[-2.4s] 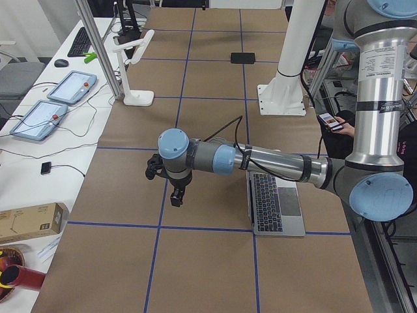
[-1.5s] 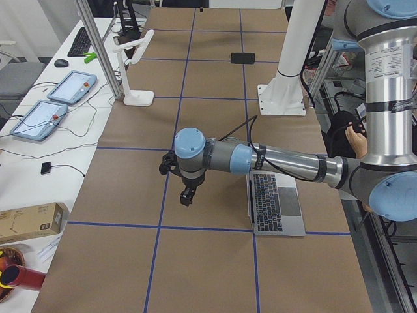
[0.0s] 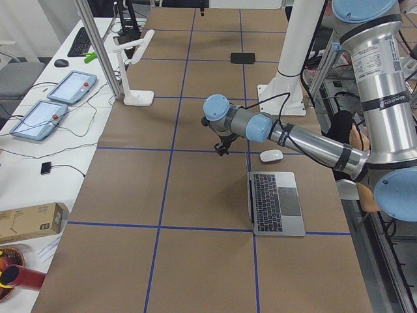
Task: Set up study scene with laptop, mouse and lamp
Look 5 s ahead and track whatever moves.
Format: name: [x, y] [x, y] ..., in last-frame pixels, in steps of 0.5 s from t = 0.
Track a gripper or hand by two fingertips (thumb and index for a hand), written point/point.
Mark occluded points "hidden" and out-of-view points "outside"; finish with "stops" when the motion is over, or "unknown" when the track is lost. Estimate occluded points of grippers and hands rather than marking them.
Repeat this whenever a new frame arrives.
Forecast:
robot's left gripper: [227, 153]/[241, 138] [228, 148]/[245, 136] [235, 155]/[252, 144] [236, 158]/[254, 148] [237, 161]/[255, 152] [240, 163]/[256, 156] [240, 163]/[253, 158] [243, 162]/[250, 160] [245, 162]/[247, 161] [245, 162]/[246, 162] [242, 161]/[243, 161]

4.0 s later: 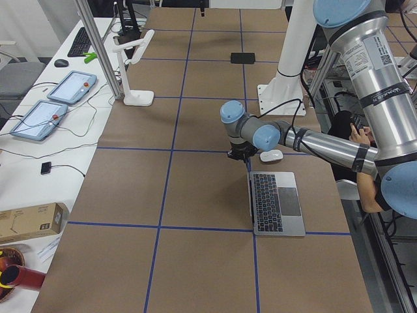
grey open laptop: [274, 202] [272, 199] [271, 197] [262, 192] [248, 186] [233, 179] [217, 169] [204, 156] [203, 140] [202, 124] [199, 118]
robot's left gripper: [245, 162]/[247, 161] [245, 162]/[246, 162] [242, 161]/[243, 160] [232, 154]/[234, 154] [220, 150]/[221, 150] [204, 147]/[205, 146] [190, 132]/[191, 132] [180, 114]/[182, 114] [178, 95]/[179, 95] [182, 84]/[183, 84] [179, 75]/[180, 75]

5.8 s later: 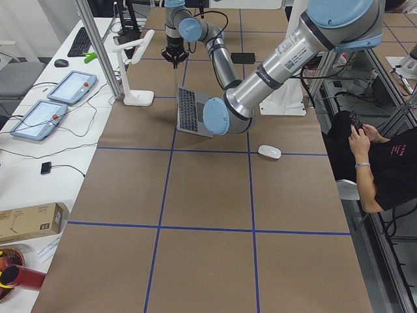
robot's left gripper: [175, 69]/[176, 69] [180, 68]/[181, 69] [180, 69]/[181, 69] [175, 73]/[176, 73] [180, 73]/[181, 73] [180, 74]/[181, 74] [180, 75]/[181, 75] [179, 77]/[180, 77] stops

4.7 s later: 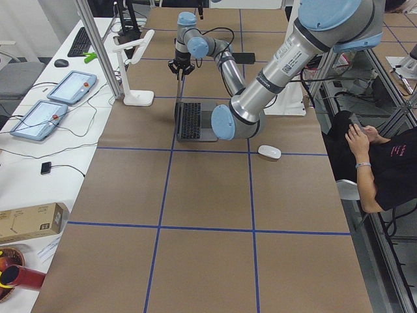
human hand on the right: [364, 130]/[360, 127] [364, 130]/[360, 127] [364, 131]/[360, 127] [365, 131]/[361, 128] [365, 132]/[362, 128] [366, 132]/[362, 128] [369, 134]/[365, 130] [375, 137]/[371, 132] outside outside outside
robot's left gripper: [178, 80]/[182, 80] [178, 79]/[182, 79] [178, 74]/[184, 75] [180, 78]/[191, 79] [183, 92]/[199, 88] [176, 125]/[191, 114] [180, 156]/[192, 142] [185, 175]/[195, 160] [192, 183]/[202, 167] [194, 185]/[204, 168] [195, 185]/[205, 169]
robot's right gripper: [202, 18]/[202, 12] [202, 19]/[202, 12] [202, 18]/[202, 12] [200, 18]/[200, 12] [201, 16]/[200, 11] [208, 21]/[207, 17] [211, 21]/[208, 18] [217, 23]/[216, 20] [224, 26]/[225, 24] [230, 38]/[230, 35] [235, 47]/[234, 43]

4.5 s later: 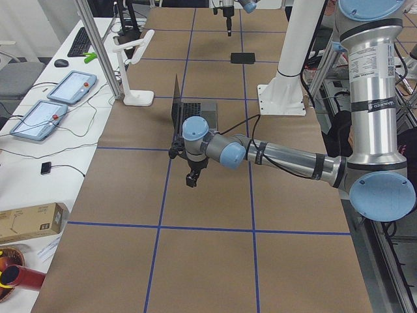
robot's right gripper: [230, 37]/[230, 34] [235, 46]/[233, 43] [237, 50]/[236, 47] [237, 52]/[236, 49] [239, 54]/[237, 51] [239, 54]/[238, 52] [239, 55]/[238, 52] [239, 55]/[238, 53] [238, 55]/[238, 54] [238, 54]/[238, 54] [233, 51]/[233, 51]

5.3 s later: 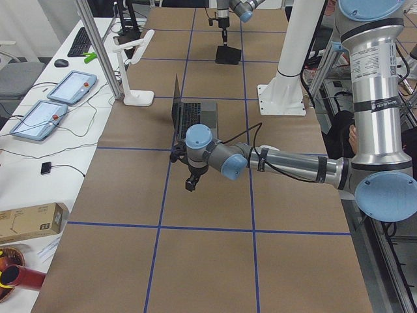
black mouse pad: [228, 55] [219, 58] [211, 60] [203, 62] [203, 63] [203, 63] [201, 74] [200, 83] stops
robot's left gripper: [193, 188]/[203, 172] [193, 188]/[203, 172] [193, 189]/[203, 173] [193, 191]/[203, 174] [193, 192]/[203, 175] [193, 192]/[203, 175] [193, 193]/[203, 176] [193, 191]/[202, 174] [192, 184]/[199, 166] [204, 169]/[210, 152] [228, 158]/[232, 141]
robot's right gripper: [225, 48]/[225, 47] [207, 44]/[207, 44] [201, 45]/[201, 45] [199, 54]/[199, 54] [199, 55]/[199, 55] [199, 56]/[199, 56] [198, 57]/[198, 56] [198, 59]/[198, 53] [199, 55]/[199, 48] [196, 52]/[195, 45] [197, 52]/[196, 45]

